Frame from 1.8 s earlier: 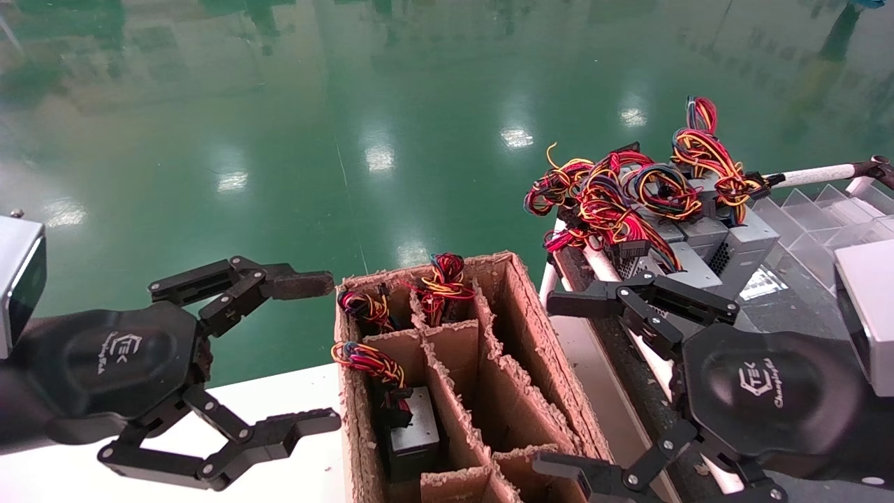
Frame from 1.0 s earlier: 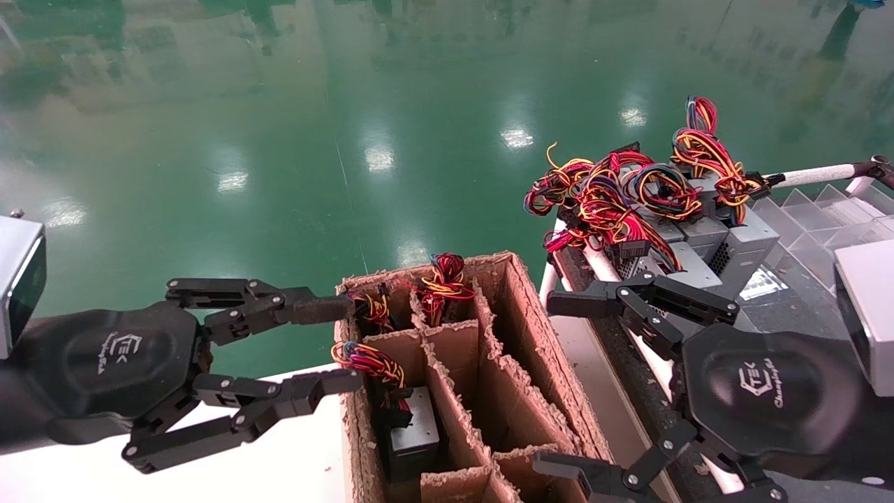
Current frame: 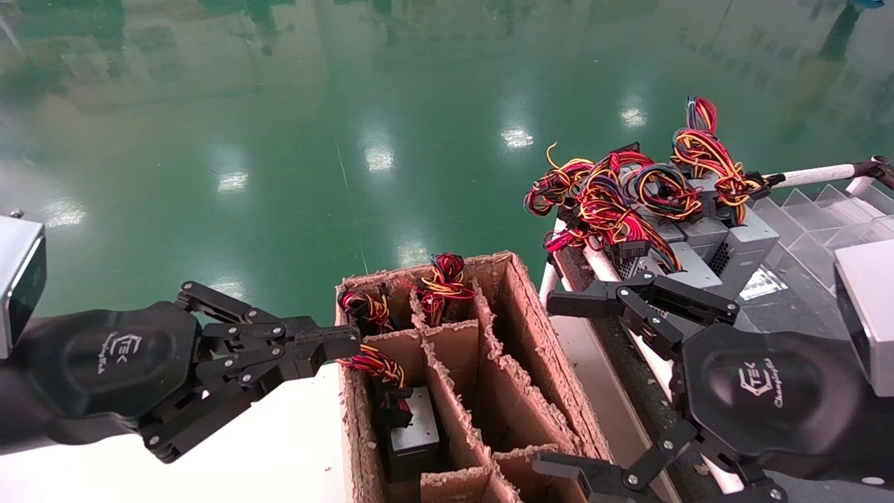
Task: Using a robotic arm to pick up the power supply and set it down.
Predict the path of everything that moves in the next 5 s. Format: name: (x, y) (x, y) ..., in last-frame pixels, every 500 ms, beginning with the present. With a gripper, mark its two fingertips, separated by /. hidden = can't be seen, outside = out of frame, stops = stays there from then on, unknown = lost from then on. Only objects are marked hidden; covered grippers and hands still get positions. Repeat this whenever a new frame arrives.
gray power supply with bundled colored wires: (401, 416) (401, 416) (401, 416) (401, 416) (401, 416) (401, 416) (401, 416) (401, 416) (401, 416) (399, 413) (402, 381)
robot's left gripper: (361, 343)/(361, 335) (361, 349)/(360, 329) (356, 375)/(354, 307) (340, 408)/(340, 285) (332, 420)/(333, 279) stops
robot's right gripper: (539, 459)/(546, 332) (539, 459)/(546, 332) (539, 459)/(546, 332) (539, 459)/(546, 332) (531, 442)/(543, 331) (452, 395)/(475, 323) (372, 394)/(401, 332) (353, 399)/(380, 344) (352, 386)/(371, 352) (352, 371)/(358, 360) (364, 332)/(368, 326)

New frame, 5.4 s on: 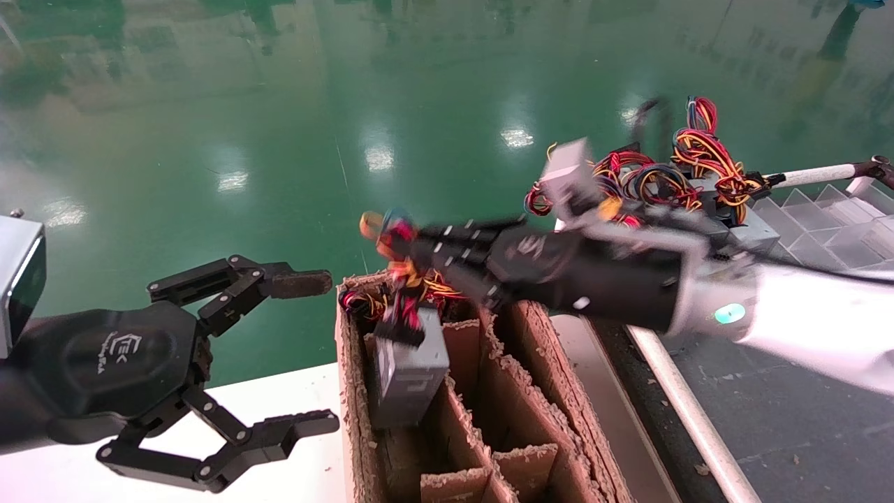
gray power supply with bundled colored wires: (407, 342) (569, 262) (731, 181) (832, 184) (814, 264) (755, 273) (729, 267) (719, 272) (713, 276) stops
robot's right gripper: (396, 250)/(400, 244) (540, 38)/(544, 33) outside outside (872, 145)/(877, 141) (778, 167)/(783, 163) (741, 161)/(746, 157) (738, 163)/(745, 159) (739, 160)/(758, 147) (717, 167)/(751, 137) (673, 200)/(707, 152)

